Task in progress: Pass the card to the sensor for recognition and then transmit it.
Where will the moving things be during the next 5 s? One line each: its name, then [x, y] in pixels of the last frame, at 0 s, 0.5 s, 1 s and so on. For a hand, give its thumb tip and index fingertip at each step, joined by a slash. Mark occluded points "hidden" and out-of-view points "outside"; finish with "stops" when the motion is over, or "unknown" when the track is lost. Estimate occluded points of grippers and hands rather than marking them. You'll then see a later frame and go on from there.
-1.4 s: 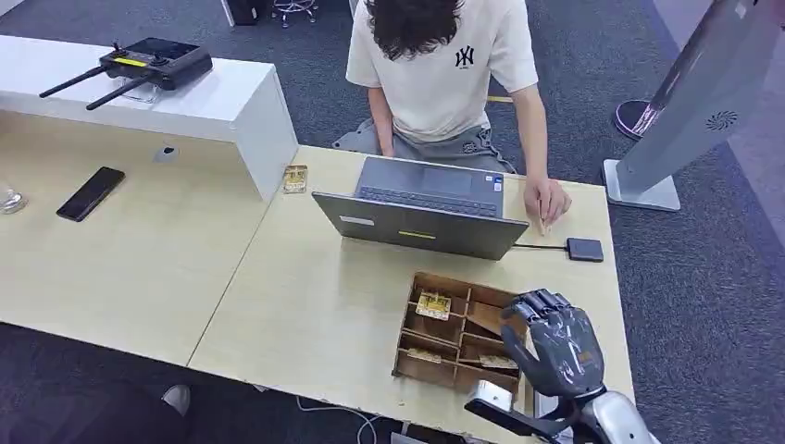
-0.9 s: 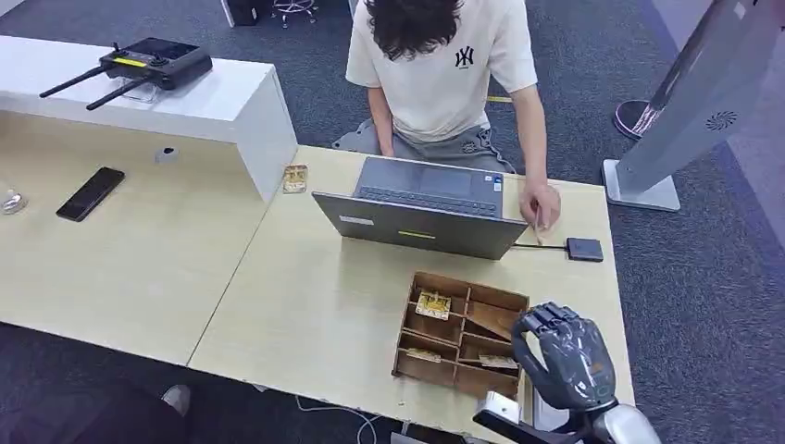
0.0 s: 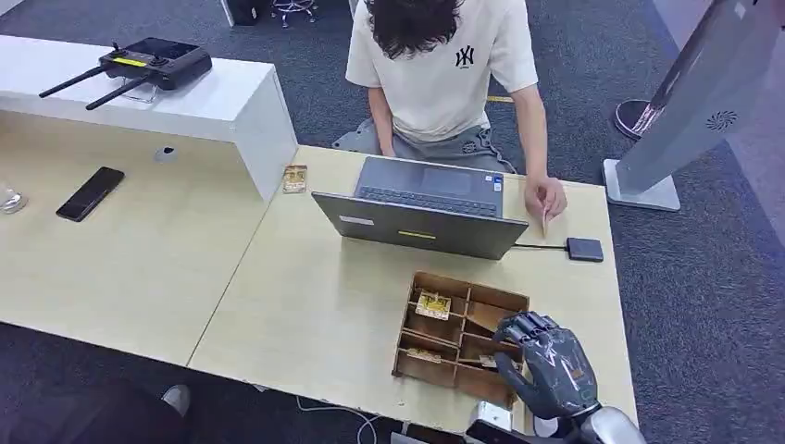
robot hand: [499, 357]/[494, 337] [505, 353]/[503, 336] [507, 354]/[506, 338] [500, 364]/[498, 346] [494, 373]/[489, 354] [491, 376]/[485, 356] [493, 374]/[485, 354] [498, 367]/[493, 348] [503, 367]/[498, 350] stops
human hand on the right: [537, 215]/[547, 215] [536, 218]/[550, 225] [533, 221]/[550, 231] [527, 220]/[546, 233] stops

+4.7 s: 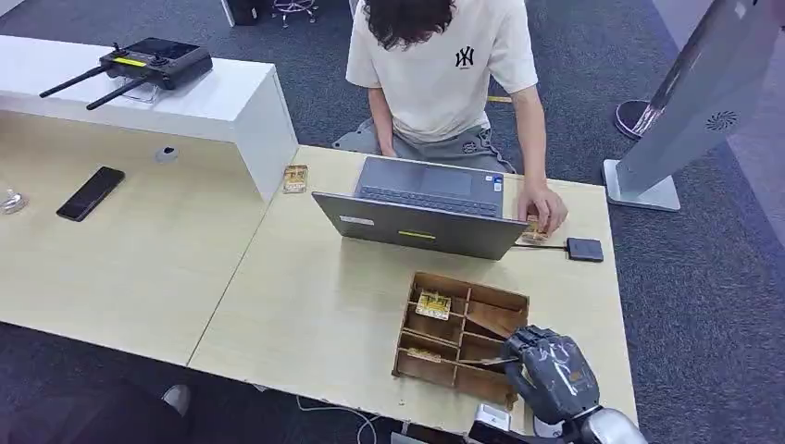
yellow printed card: [499, 362] [500, 359] [493, 339] [493, 297] [475, 271] [430, 239] [393, 168] [355, 96] [326, 103] [328, 137] [342, 125]
white handheld controller: hidden hidden hidden hidden hidden hidden hidden hidden hidden [7, 270] [49, 292]
robot hand: [509, 367]/[505, 353] [508, 366]/[503, 353] [508, 345]/[508, 332] [516, 303]/[515, 292] [500, 274]/[502, 261] [459, 238]/[457, 223] [420, 168]/[420, 153] [381, 99]/[383, 83] [343, 104]/[345, 88] [336, 144]/[335, 129] [351, 132]/[342, 112]
human hand on the right: [522, 220]/[542, 231] [522, 220]/[541, 228] [519, 218]/[535, 235] [521, 220]/[535, 235] [521, 218]/[536, 234] [521, 217]/[536, 233] [522, 216]/[538, 231] [524, 215]/[539, 230] [486, 147]/[493, 169] [324, 123]/[314, 144] [350, 113]/[346, 130]
human hand on the left: outside outside outside outside outside outside outside outside outside [2, 239]/[31, 242] [42, 266]/[79, 258]

